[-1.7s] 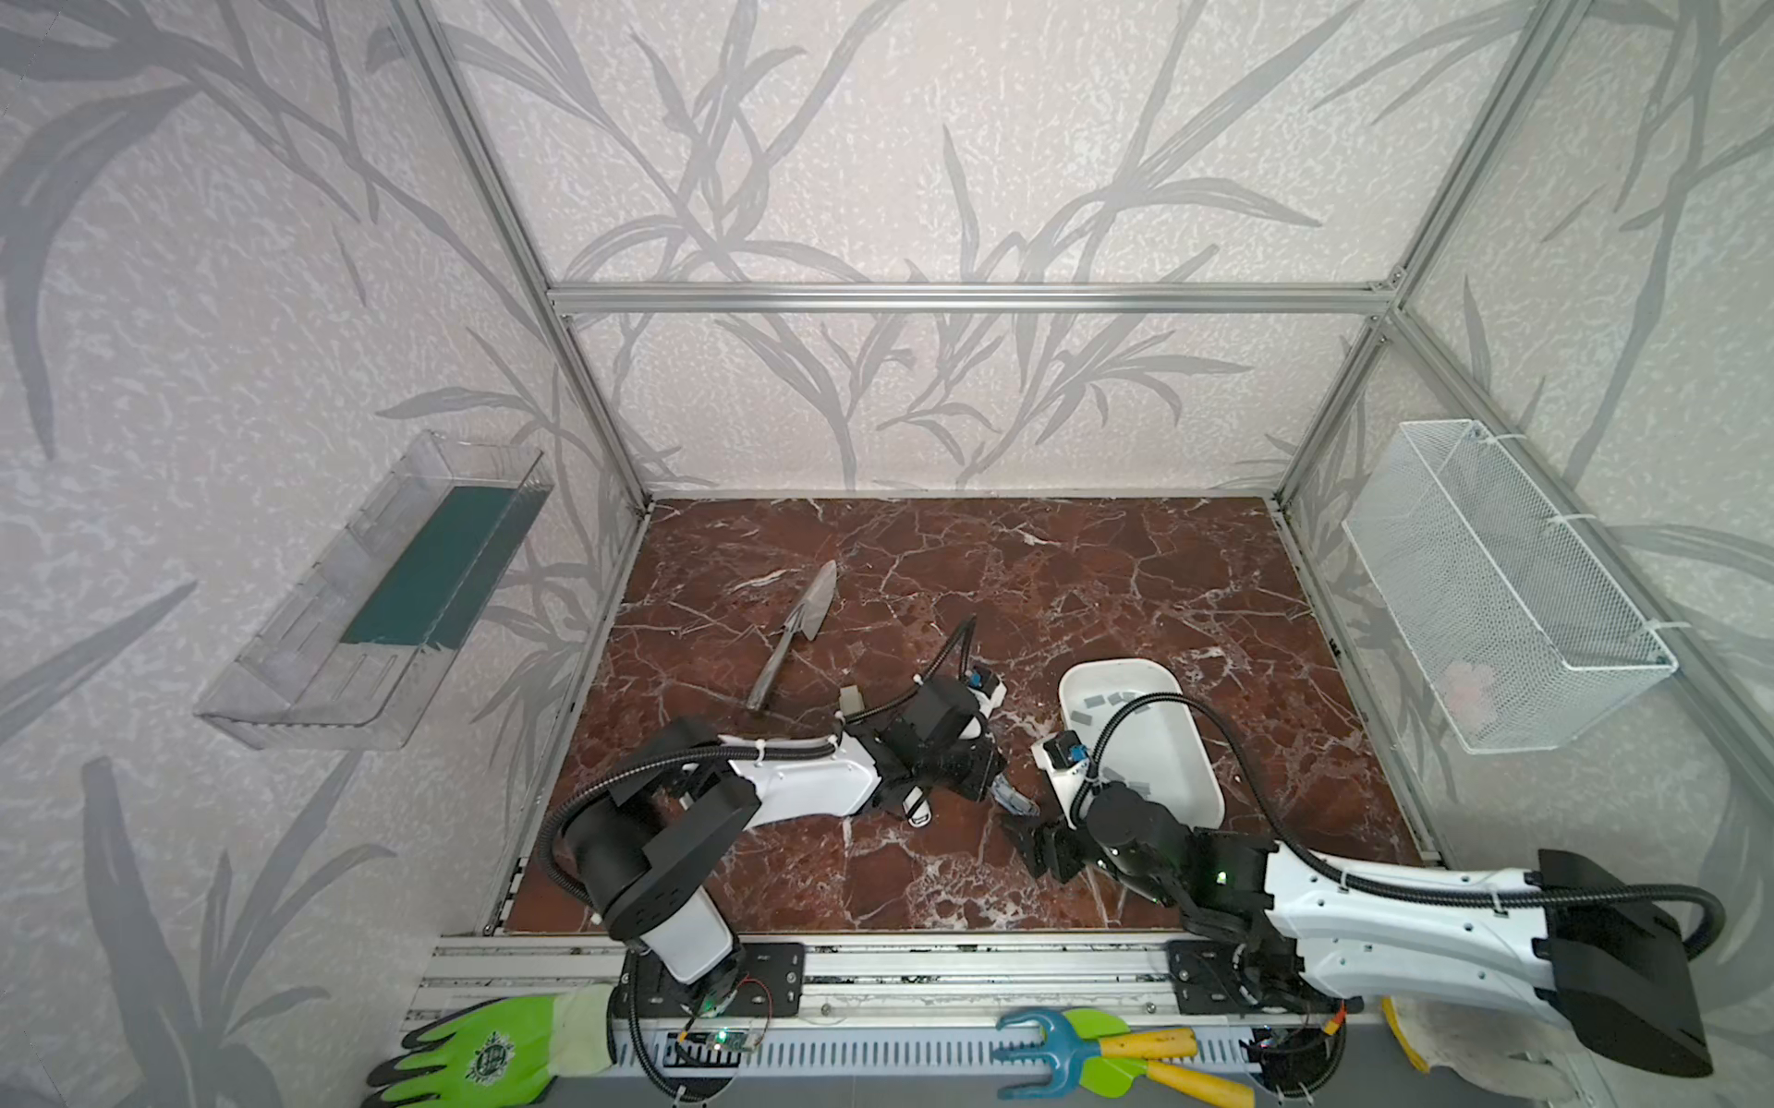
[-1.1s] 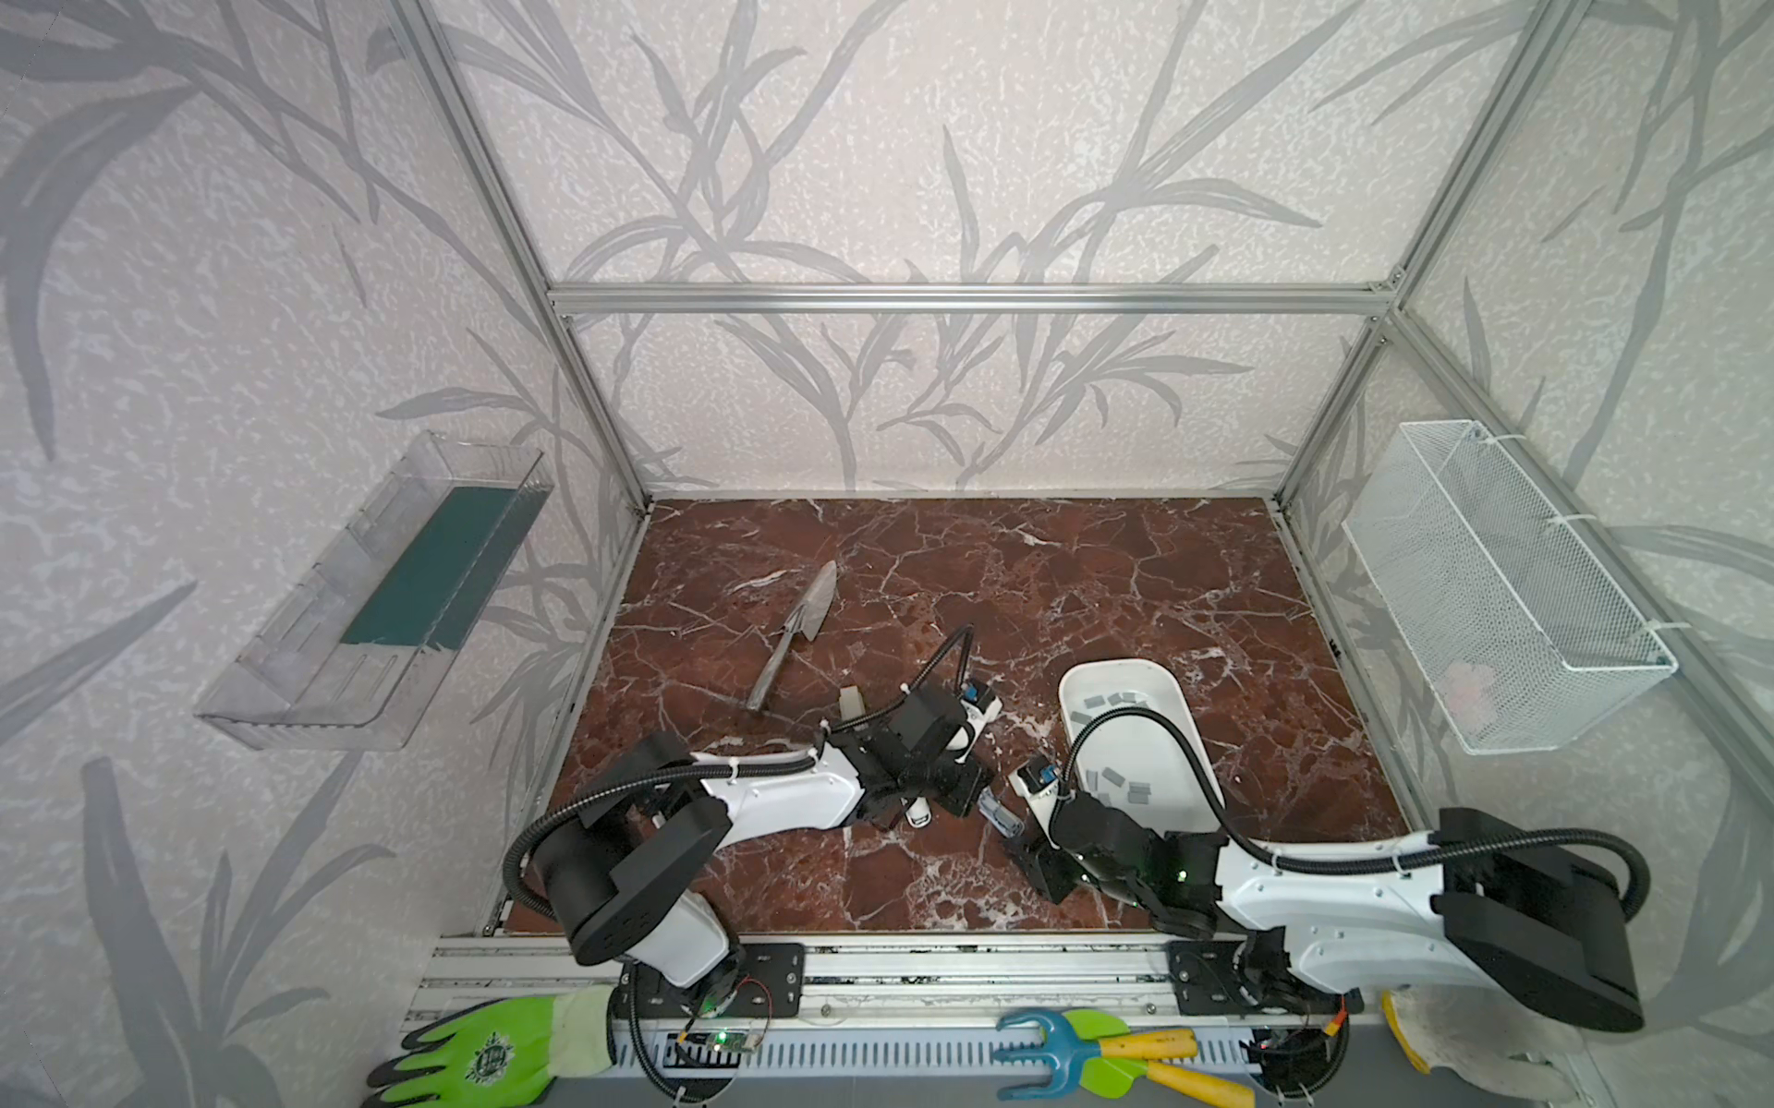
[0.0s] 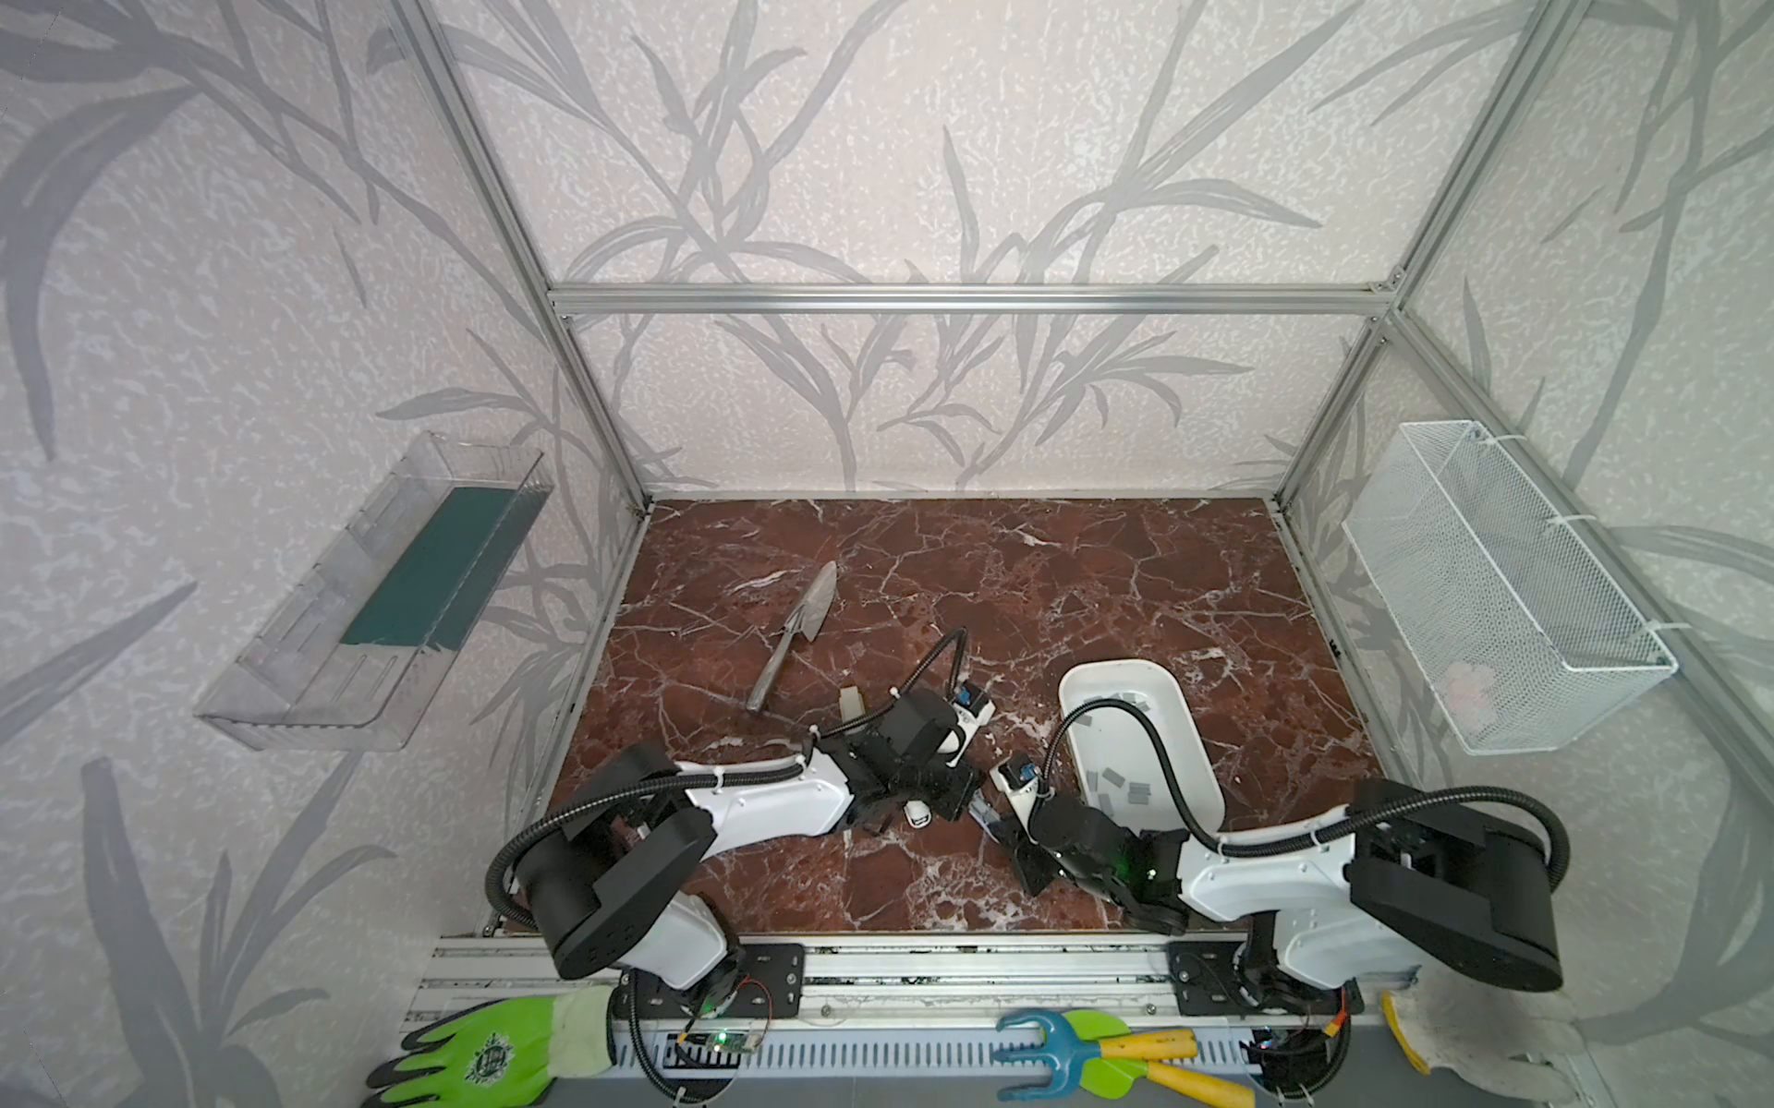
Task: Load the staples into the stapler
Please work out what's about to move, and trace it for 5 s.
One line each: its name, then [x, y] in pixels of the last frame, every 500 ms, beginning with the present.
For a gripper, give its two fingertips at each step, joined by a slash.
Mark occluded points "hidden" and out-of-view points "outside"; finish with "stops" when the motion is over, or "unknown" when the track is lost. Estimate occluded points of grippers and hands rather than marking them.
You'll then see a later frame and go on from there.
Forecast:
left gripper: [967, 814]/[984, 789] [970, 814]/[991, 789] [964, 806]/[983, 778] [971, 808]/[990, 782] [982, 827]/[1003, 799] [995, 838]/[1021, 806] [1002, 838]/[1032, 803] [1002, 842]/[1036, 804] [1002, 845]/[1038, 806] [998, 851]/[1038, 808] [1000, 861]/[1039, 811]
right gripper: [990, 834]/[1006, 820] [990, 834]/[1006, 820] [990, 832]/[1006, 818] [990, 833]/[1006, 819] [995, 830]/[1012, 814] [1004, 828]/[1023, 810] [1021, 825]/[1040, 807] [1028, 823]/[1048, 806] stops

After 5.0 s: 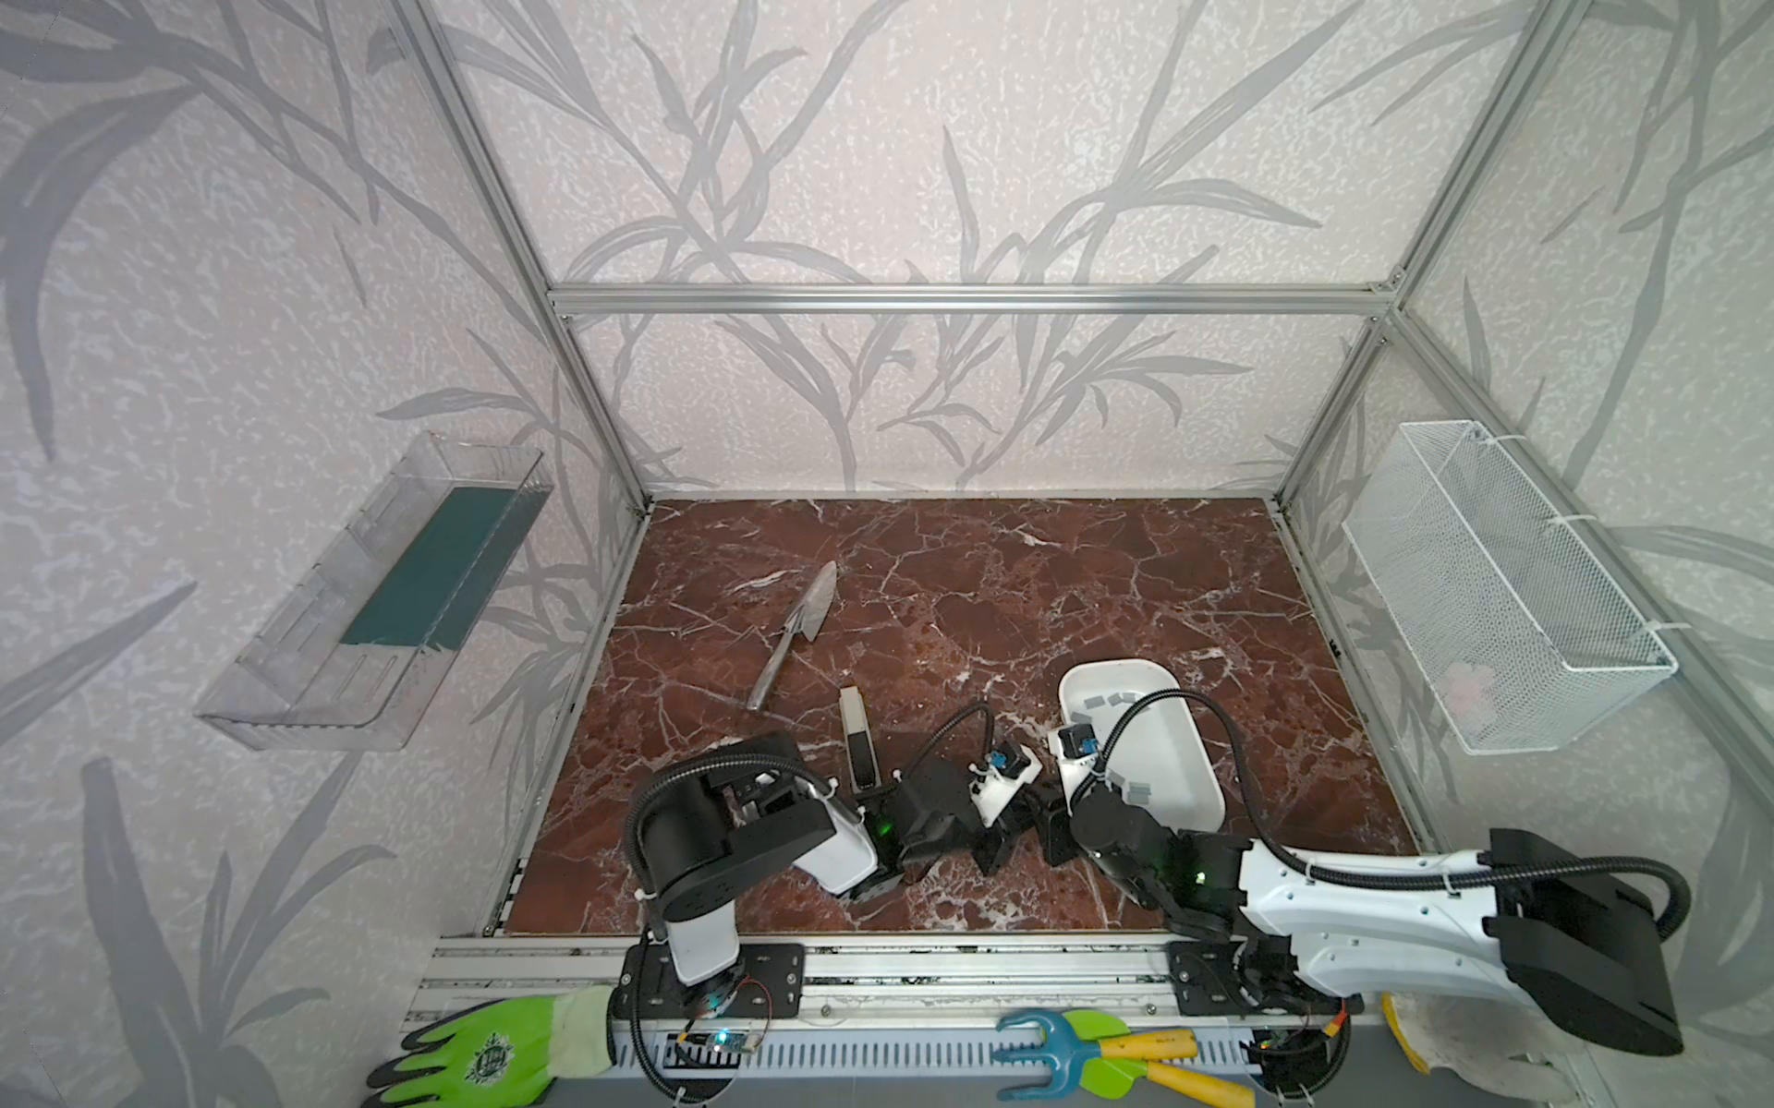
left gripper: [1001, 861]/[1039, 812] [1001, 855]/[1038, 804] [987, 846]/[1022, 796] [937, 828]/[965, 787] [888, 811]/[909, 779] [850, 794]/[866, 768] [847, 779]/[860, 752] [844, 753]/[855, 724] [789, 700]/[801, 676] [734, 678]/[750, 661] [725, 700]/[746, 685]
right gripper: [1031, 812]/[1048, 795] [1033, 805]/[1051, 789] [1029, 804]/[1048, 787] [1009, 819]/[1028, 800] [990, 834]/[1007, 813] [968, 838]/[985, 816] [940, 811]/[958, 789] [941, 775]/[956, 750] [1086, 711]/[1100, 688] [1191, 684]/[1204, 664] [1168, 719]/[1174, 691]

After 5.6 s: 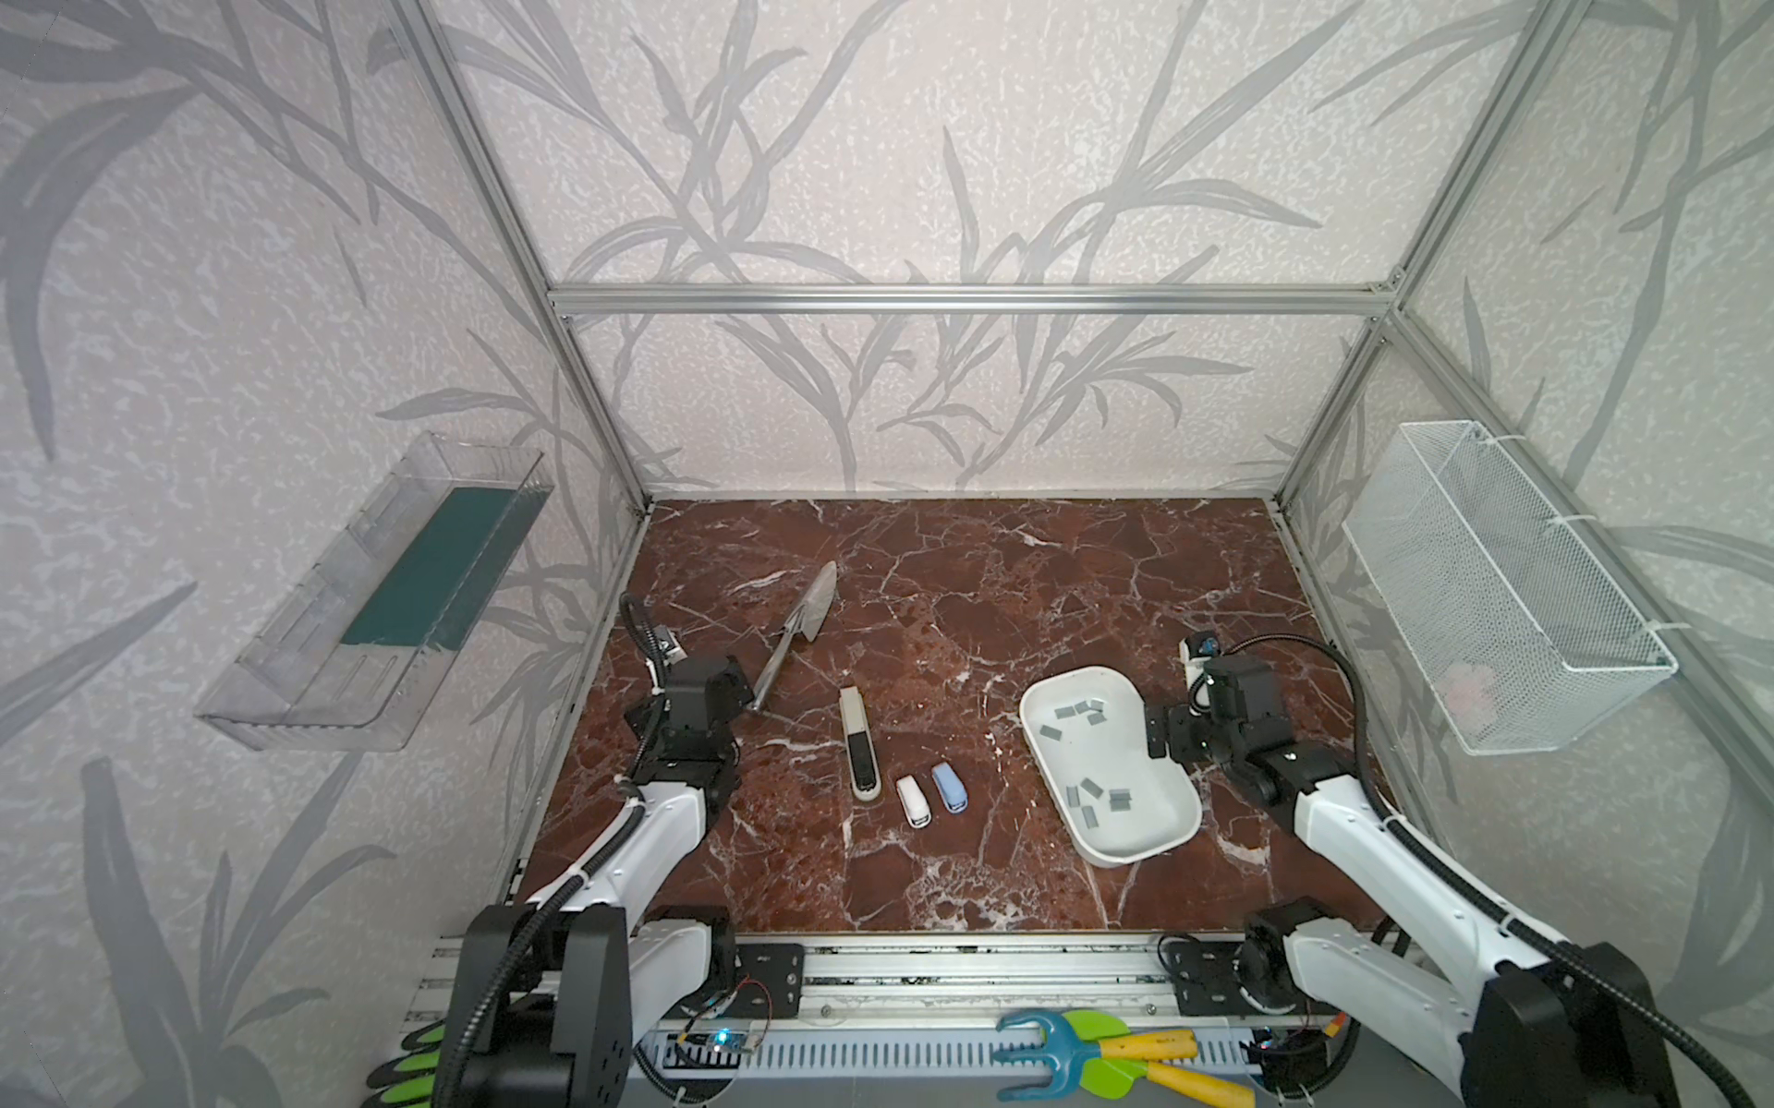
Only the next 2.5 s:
left gripper: [723, 712]/[746, 695] [732, 704]/[754, 690] [748, 679]/[773, 659] stops
right gripper: [1150, 748]/[1150, 706] [1175, 723]/[1181, 692] [1156, 684]/[1159, 654] [1142, 695]/[1145, 665] stops

